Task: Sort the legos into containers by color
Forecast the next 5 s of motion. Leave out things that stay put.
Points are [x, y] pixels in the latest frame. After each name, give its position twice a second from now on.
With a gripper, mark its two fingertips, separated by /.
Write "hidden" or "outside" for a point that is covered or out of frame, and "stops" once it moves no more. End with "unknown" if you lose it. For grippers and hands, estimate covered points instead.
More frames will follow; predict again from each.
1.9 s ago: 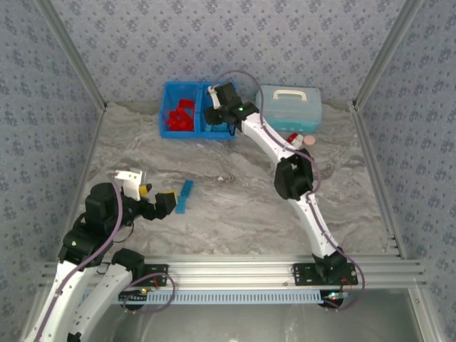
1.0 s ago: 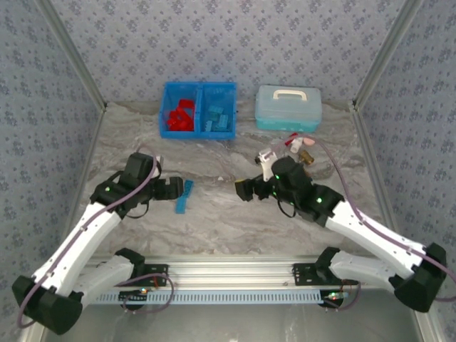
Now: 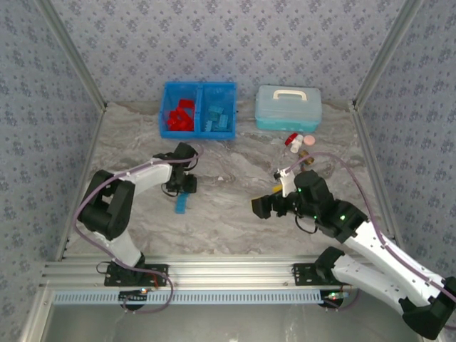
blue lego brick: [187, 188] [190, 177] hidden hidden hidden hidden [214, 120] stops
robot's left gripper: [179, 189]/[191, 189] [184, 187]/[191, 188] [193, 132]/[200, 132] [212, 113]/[219, 113] [210, 110]/[218, 111] [209, 111]/[221, 113] [196, 93]/[210, 94] [166, 173]/[181, 174] [162, 206]/[185, 205] [168, 209]/[186, 210] [175, 207]/[183, 208]
robot's right gripper: [252, 201]/[273, 191] [256, 195]/[277, 188] [256, 194]/[278, 188] [257, 194]/[278, 188] [258, 191]/[280, 186] [258, 190]/[280, 187] [262, 192]/[283, 188] stops

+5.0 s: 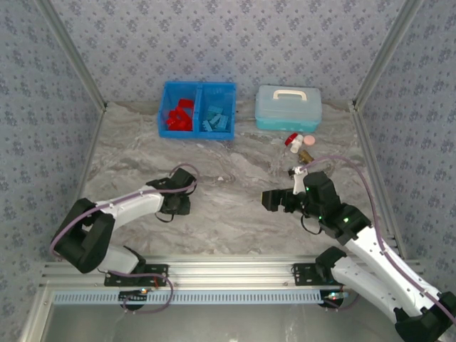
blue lego brick: hidden [185, 167] hidden hidden [224, 107] stops
robot's left gripper: [175, 207]/[183, 208] [179, 172]/[186, 172] [192, 115]/[200, 115] [211, 94]/[217, 94] [215, 106]/[225, 107] [217, 104]/[229, 105] [200, 118]/[222, 122] [153, 161]/[181, 162] [124, 176]/[153, 173] [109, 190]/[135, 182] [120, 166]/[145, 161]
robot's right gripper: [264, 194]/[285, 191] [263, 194]/[285, 191] [262, 192]/[284, 190] [257, 189]/[278, 188] [254, 186]/[276, 185] [256, 184]/[278, 183] [284, 170]/[308, 174] [315, 165]/[339, 176] [308, 160]/[333, 164] [304, 164]/[328, 166] [303, 164]/[327, 165]

